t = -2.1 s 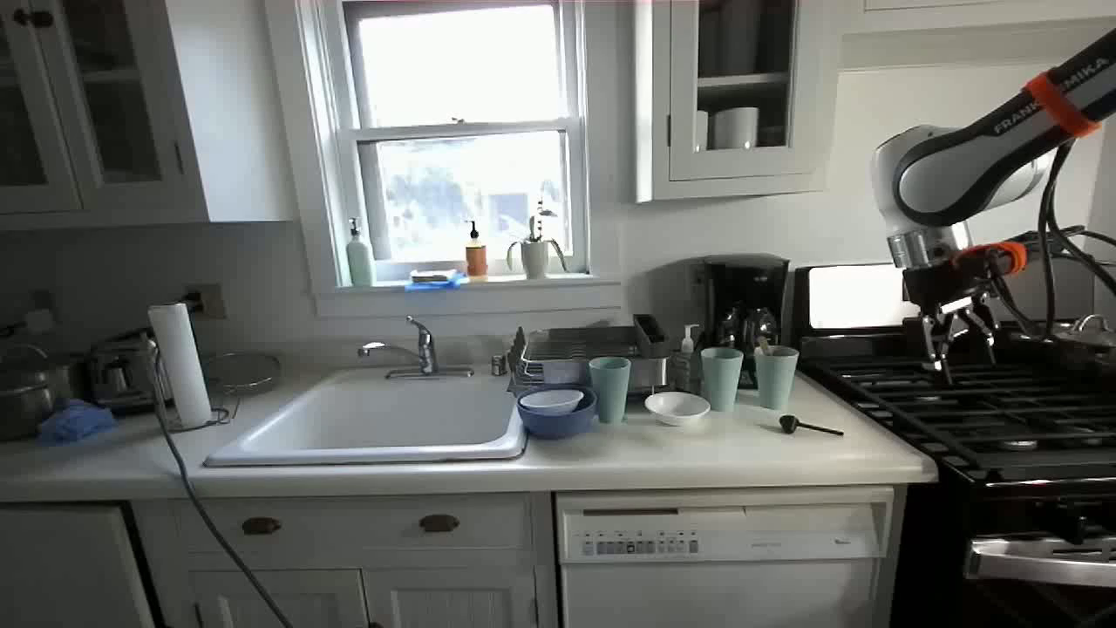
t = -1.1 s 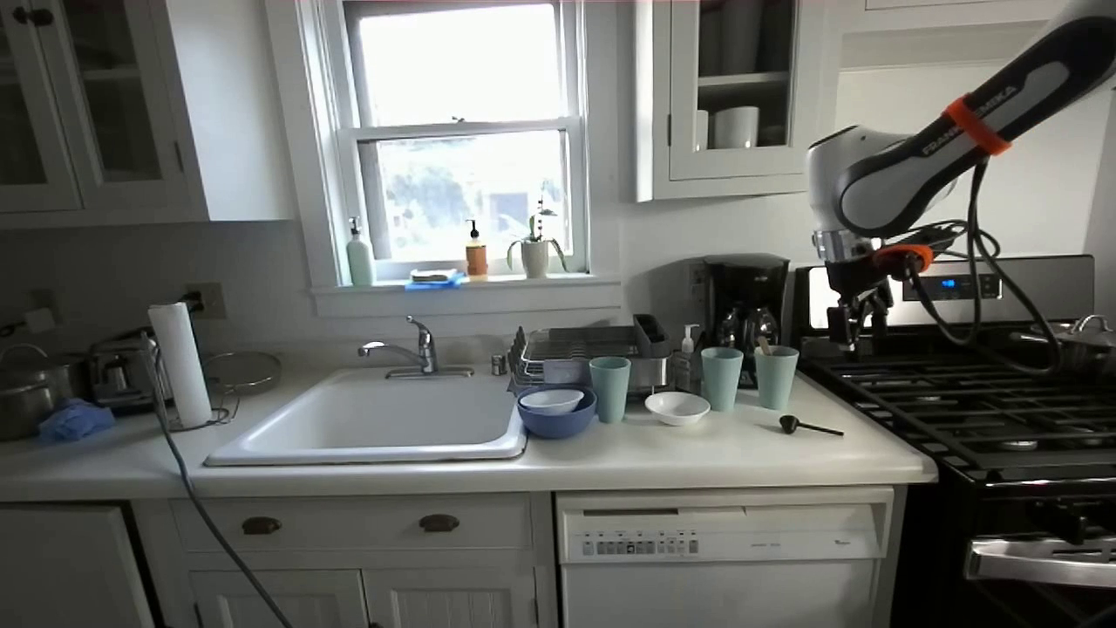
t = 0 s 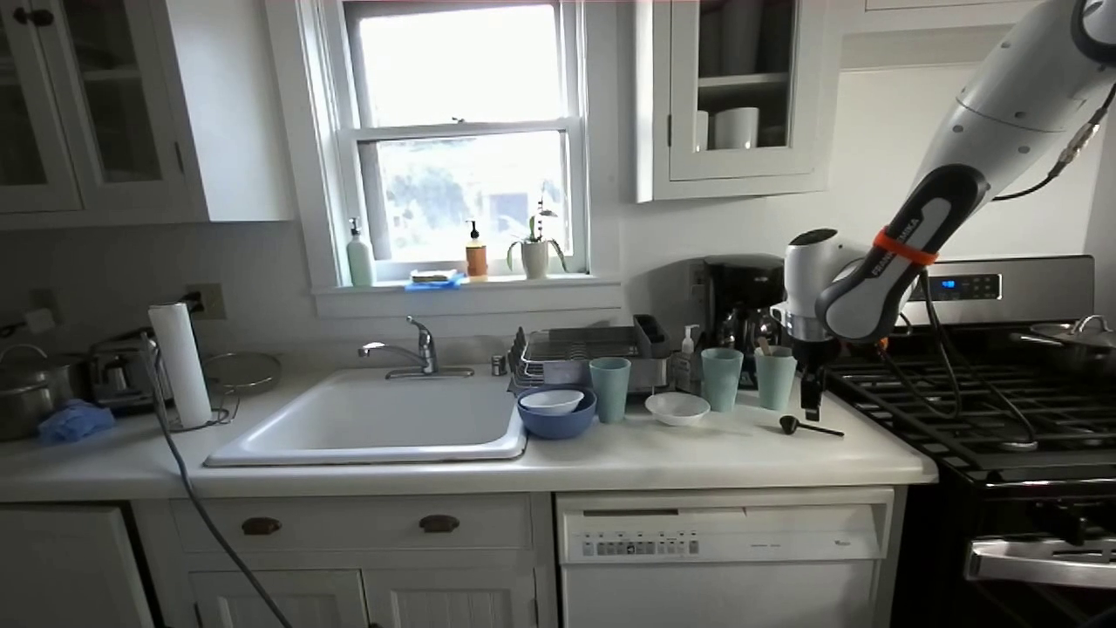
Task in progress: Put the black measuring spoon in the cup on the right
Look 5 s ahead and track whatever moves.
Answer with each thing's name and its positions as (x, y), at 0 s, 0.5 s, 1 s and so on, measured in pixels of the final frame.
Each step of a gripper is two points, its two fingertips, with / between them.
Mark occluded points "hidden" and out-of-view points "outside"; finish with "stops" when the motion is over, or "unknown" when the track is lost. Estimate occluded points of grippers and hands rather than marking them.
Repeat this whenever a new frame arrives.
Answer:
black measuring spoon: (807, 427) (807, 427) (807, 427) (807, 427) (805, 427) (800, 425) (788, 410) (783, 381) (795, 356) (807, 331) (811, 312)
gripper: (818, 390)/(811, 417) (817, 393)/(811, 420) (810, 399)/(808, 427) (808, 417)/(808, 432) (805, 415)/(806, 430) (794, 421)/(795, 426) (787, 418)/(787, 419) (760, 375)/(761, 376) (768, 345)/(768, 346) (806, 327)/(806, 328) (801, 318)/(801, 319)

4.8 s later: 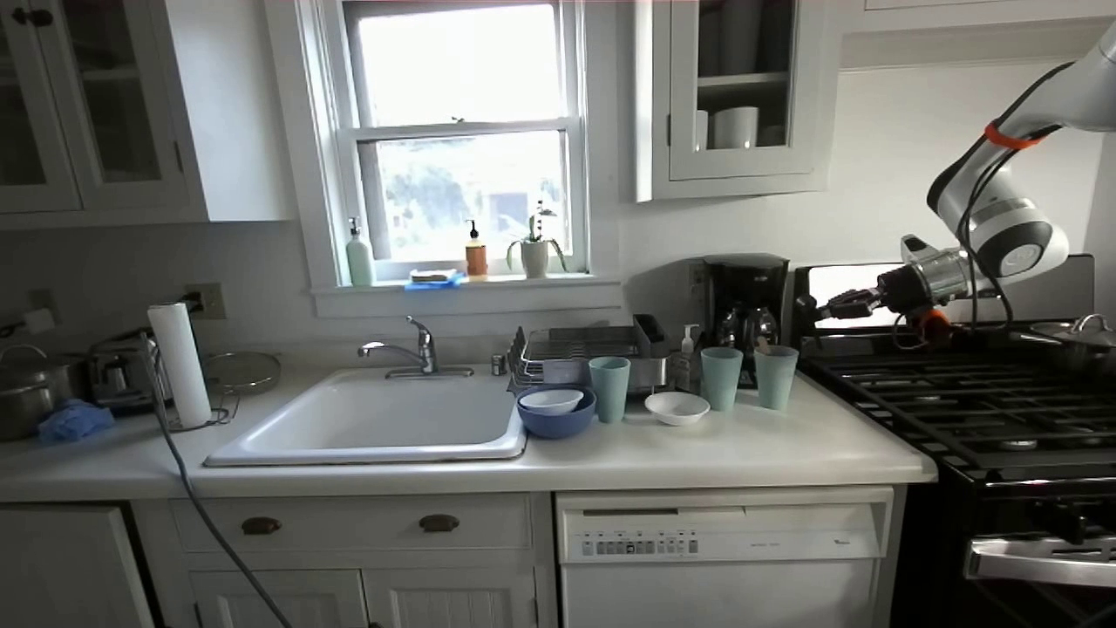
black measuring spoon: (814, 316) (805, 307) (798, 304) (796, 306) (787, 322) (778, 337) (778, 346) (781, 352) (774, 359) stops
gripper: (808, 322)/(808, 322) (793, 311)/(793, 312) (788, 309)/(787, 309) (777, 312)/(776, 312) (771, 326)/(770, 326) (769, 346)/(768, 346) (773, 352)/(771, 352) (783, 352)/(774, 352) (779, 344)/(774, 345) (806, 340)/(797, 343) (862, 314)/(838, 328)

